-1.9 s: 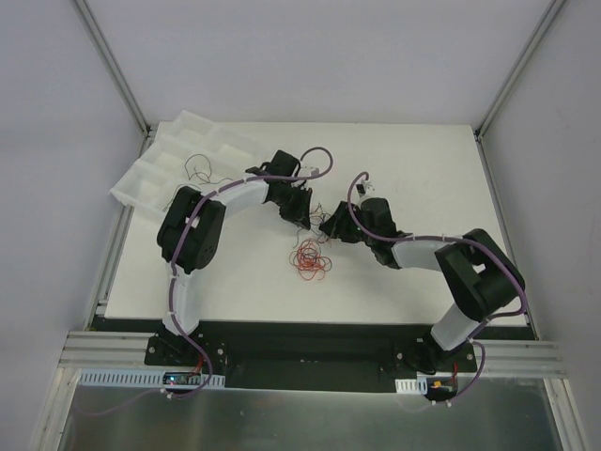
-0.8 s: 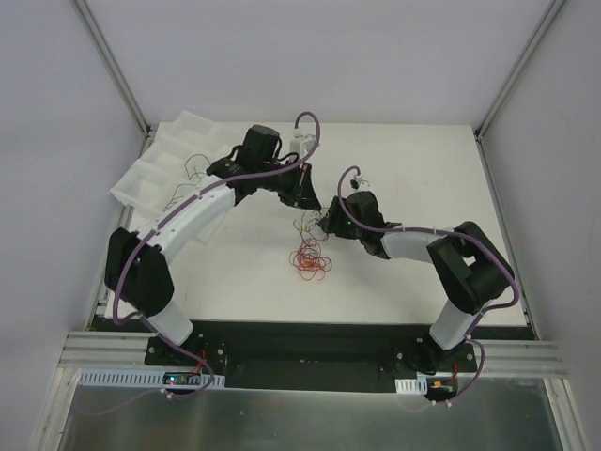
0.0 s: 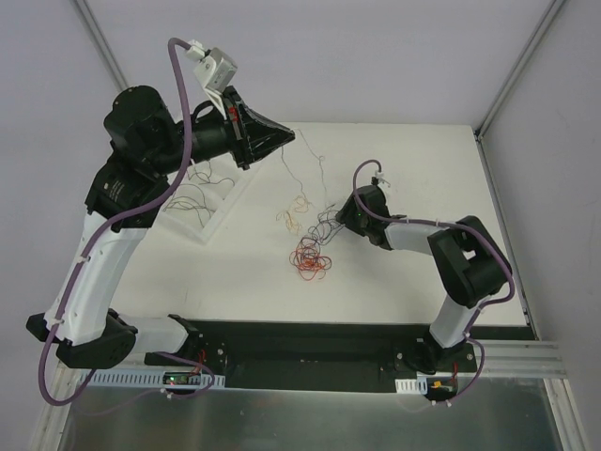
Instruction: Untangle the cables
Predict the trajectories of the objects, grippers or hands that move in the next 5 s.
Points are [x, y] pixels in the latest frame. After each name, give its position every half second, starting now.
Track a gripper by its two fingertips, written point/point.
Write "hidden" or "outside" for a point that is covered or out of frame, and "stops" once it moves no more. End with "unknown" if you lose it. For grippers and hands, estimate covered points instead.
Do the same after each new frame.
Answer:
white cable: [306, 169] [293, 172] [283, 172] [283, 158] [284, 134] [286, 138] [290, 146] [294, 138] [302, 131] stops
yellow cable: [294, 213] [281, 227] [272, 241] [269, 239] [272, 232] [259, 218] [257, 212] [261, 213] [273, 211] [296, 211] [289, 206]
blue cable: [325, 228] [319, 237] [315, 244] [317, 243] [320, 239] stops
dark purple cable: [320, 233] [316, 240] [313, 246] [315, 245] [316, 242] stops
robot's left gripper: [295, 131]/[295, 132] [277, 131]/[278, 132] [278, 128]/[279, 129] [281, 121]/[282, 122] [267, 74]/[268, 75] [260, 77]/[261, 78] [296, 93]/[297, 93] [299, 95]/[300, 96] [297, 79]/[298, 79] [301, 84]/[302, 84] [303, 85]/[304, 85]
robot's right gripper: [338, 216]/[350, 222] [338, 221]/[358, 227] [294, 220]/[316, 204] [273, 202]/[296, 188] [318, 213]/[330, 213] [352, 210]/[372, 215] [334, 219]/[360, 207] [297, 195]/[318, 183] [288, 214]/[297, 211] [315, 218]/[339, 205] [279, 194]/[303, 175]

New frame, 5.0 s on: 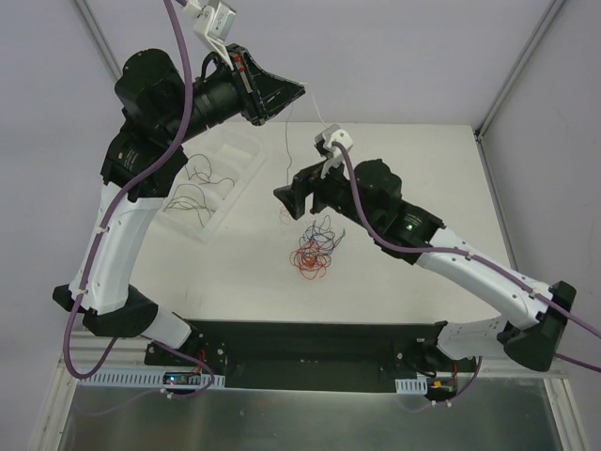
white cable: [304, 132] [314, 129] [297, 121] [223, 103] [194, 118] [225, 164] [239, 210] [274, 223] [284, 235] stops
yellow cable: [287, 205] [312, 198] [337, 187] [356, 191] [362, 213] [365, 222] [368, 221] [383, 225] stops
orange cable: [310, 260] [313, 260] [320, 258] [323, 256] [323, 256] [323, 256] [323, 256] [333, 254] stops
red cable: [311, 256] [313, 255] [320, 253] [323, 252] [323, 252] [323, 252] [325, 253] [338, 251] stops
blue cable: [322, 237] [320, 238] [324, 236] [328, 235] [328, 235] [327, 236] [329, 239] [359, 244] [366, 245] stops
dark purple cable: [317, 241] [317, 241] [321, 239] [325, 238] [325, 239] [325, 240] [328, 243] [355, 249] [362, 251] stops
robot's left gripper: [303, 85]/[304, 86] [299, 73]/[300, 74] [260, 66]/[261, 66] [191, 45]/[193, 46] [152, 60]/[154, 61] [220, 132]/[222, 132] [237, 167]/[238, 168] [270, 182]/[271, 183] [281, 206]/[282, 206] [258, 226]/[280, 220] [264, 220]/[289, 219]
robot's right gripper: [276, 190]/[301, 172] [290, 220]/[297, 218] [340, 222]/[343, 223] [355, 220]/[356, 220] [360, 222]/[362, 223] [303, 213]/[323, 213] [306, 232]/[318, 234] [353, 227]/[365, 234] [353, 223]/[366, 229] [351, 224]/[363, 230] [349, 226]/[361, 232]

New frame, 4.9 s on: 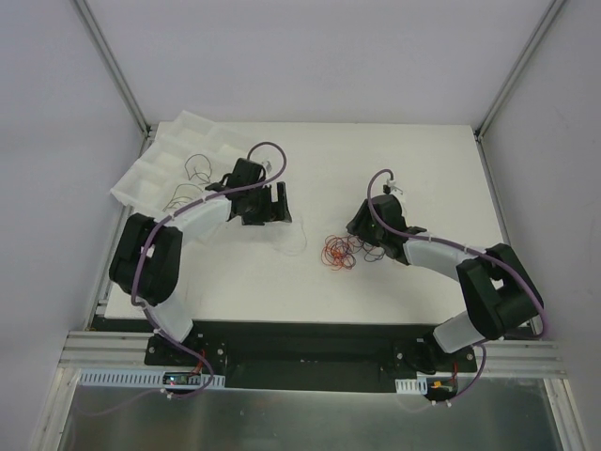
white cable: [288, 236] [288, 235] [271, 203] [257, 162] [245, 111] [227, 78] [222, 65] [209, 62] [210, 66] [216, 68] [216, 68]
robot's left gripper: [264, 222]/[290, 219] [265, 219]/[279, 224] [270, 220]/[271, 220] [253, 119]/[254, 119] [224, 68]/[225, 68] [213, 28]/[214, 28] [200, 0]/[201, 0] outside outside [200, 1]/[200, 1] outside
robot's right gripper: [349, 226]/[361, 232] [348, 226]/[360, 232] [347, 224]/[359, 230] [344, 226]/[355, 231] [339, 224]/[350, 229] [335, 224]/[346, 228] stops

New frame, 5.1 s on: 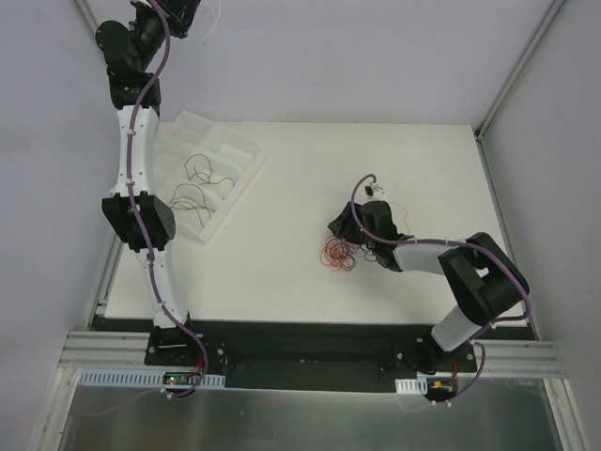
white cable: [216, 68] [219, 73] [222, 86] [232, 133] [233, 143] [233, 148] stops
yellow cable: [398, 229] [398, 229] [398, 229] [398, 229] [398, 229] [398, 229] [398, 233] [399, 233] [400, 232] [416, 212] [361, 209]
robot's left gripper: outside outside [210, 45]/[210, 45] [229, 106]/[230, 106] [225, 131]/[225, 131] [220, 147]/[227, 148] [217, 135]/[241, 133] [327, 207]/[341, 211] [326, 209]/[342, 214] [326, 200]/[341, 208] [327, 184]/[337, 204]
robot's right gripper: [330, 225]/[342, 229] [330, 225]/[342, 229] [330, 225]/[342, 229] [330, 225]/[342, 229] [329, 223]/[341, 227] [328, 223]/[340, 226] [352, 220]/[367, 225] [393, 243]/[414, 255] [406, 245]/[426, 257] [412, 227]/[412, 227] [346, 207]/[346, 207]

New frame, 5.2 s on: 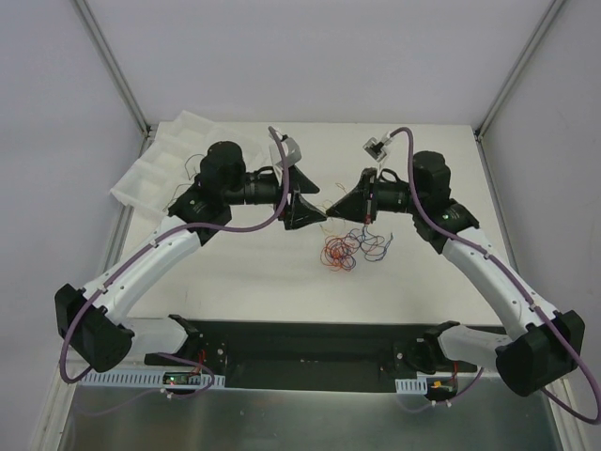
yellow cable: [333, 209] [325, 204] [284, 180] [180, 132] [168, 138] [168, 155] [169, 159] stops
robot's left gripper: [320, 190]/[328, 215] [325, 216]/[326, 217] [304, 191]/[304, 191] [190, 120]/[191, 120] [179, 123]/[180, 122] [174, 163]/[174, 162] [162, 162]/[169, 153] [164, 144]/[180, 134] [308, 208]/[321, 211] [325, 234]/[334, 234] [337, 243]/[337, 243]
robot's right gripper: [327, 211]/[327, 211] [314, 206]/[314, 206] [315, 196]/[325, 190] [346, 197]/[362, 199] [349, 206]/[365, 210] [352, 209]/[368, 213] [353, 213]/[368, 216] [356, 220]/[374, 224] [361, 239]/[380, 245] [345, 248]/[362, 253] [344, 248]/[362, 254]

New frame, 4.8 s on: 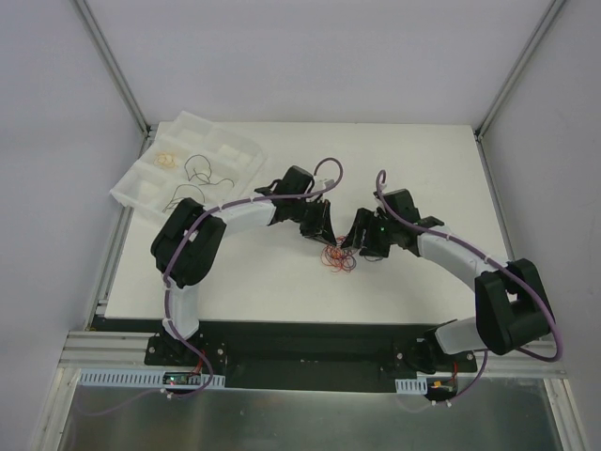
orange cable: [336, 256] [333, 256] [336, 213] [316, 202] [294, 202] [268, 247] [277, 254] [277, 255] [276, 256] [265, 238] [172, 161]
red cable: [342, 252] [340, 254] [342, 243] [356, 244] [368, 245] stops
dark purple cable: [362, 251] [361, 252] [357, 249] [368, 246] [377, 244] stops
robot's left gripper: [336, 243]/[337, 243] [341, 239]/[342, 239] [337, 177]/[338, 178] [263, 123]/[264, 125] [280, 159]/[281, 160] [284, 218]/[285, 218] [281, 232]/[289, 233] [271, 240]/[297, 249] [277, 252]/[295, 263] [278, 229]/[279, 229] [174, 133]/[175, 133]
robot's right gripper: [342, 247]/[359, 253] [333, 245]/[350, 251] [336, 239]/[352, 248] [362, 228]/[377, 240] [367, 227]/[382, 239] [365, 225]/[380, 237] [364, 224]/[379, 236] [362, 223]/[377, 235] stops

